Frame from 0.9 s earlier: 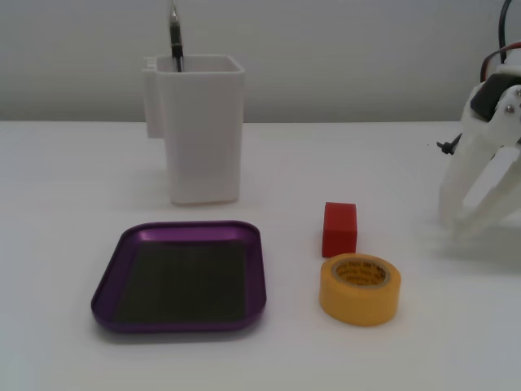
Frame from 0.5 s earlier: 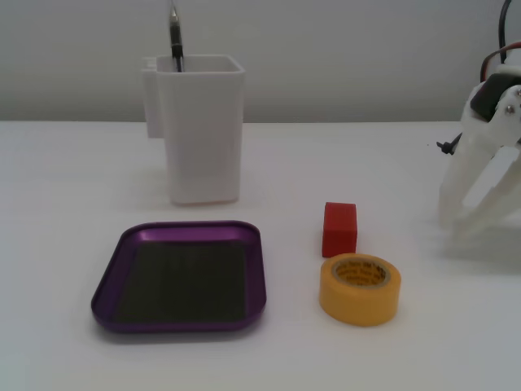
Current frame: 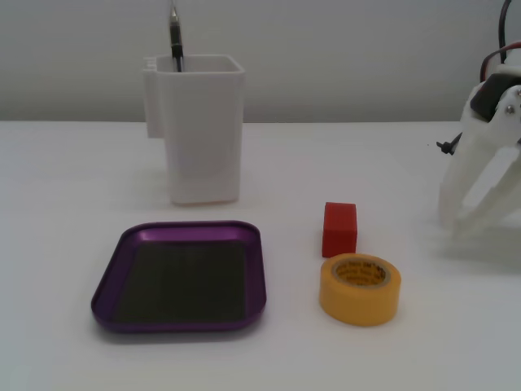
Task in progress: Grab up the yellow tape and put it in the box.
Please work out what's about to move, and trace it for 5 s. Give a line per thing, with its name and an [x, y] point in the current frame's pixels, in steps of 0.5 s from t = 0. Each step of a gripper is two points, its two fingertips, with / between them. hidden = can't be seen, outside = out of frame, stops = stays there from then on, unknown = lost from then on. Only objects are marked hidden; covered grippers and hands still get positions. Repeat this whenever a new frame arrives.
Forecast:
yellow tape roll: [360, 289] [360, 289] [360, 289] [360, 289] [360, 289] [376, 282] [343, 167] [285, 133] [232, 200] [190, 253] [190, 253]
white robot gripper: [445, 226]/[456, 234] [411, 158]/[426, 175] [394, 118]/[435, 134] [388, 231]/[437, 222] [370, 272]/[419, 261] [385, 277]/[419, 272] [355, 173]/[380, 185] [298, 138]/[323, 155] [244, 196]/[272, 207] [219, 226]/[251, 234] [307, 144]/[345, 157]

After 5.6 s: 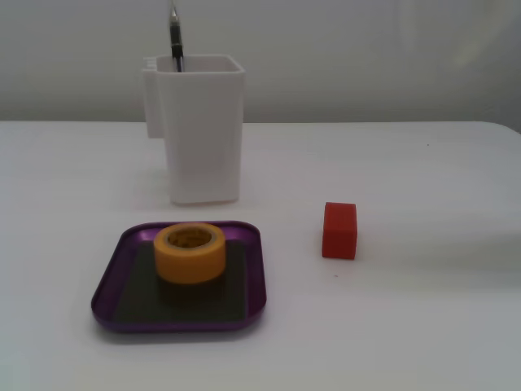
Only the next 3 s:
white robot gripper: [414, 46]/[457, 64] [410, 165]/[445, 184] [424, 217]/[450, 233] [439, 225]/[451, 235] stops

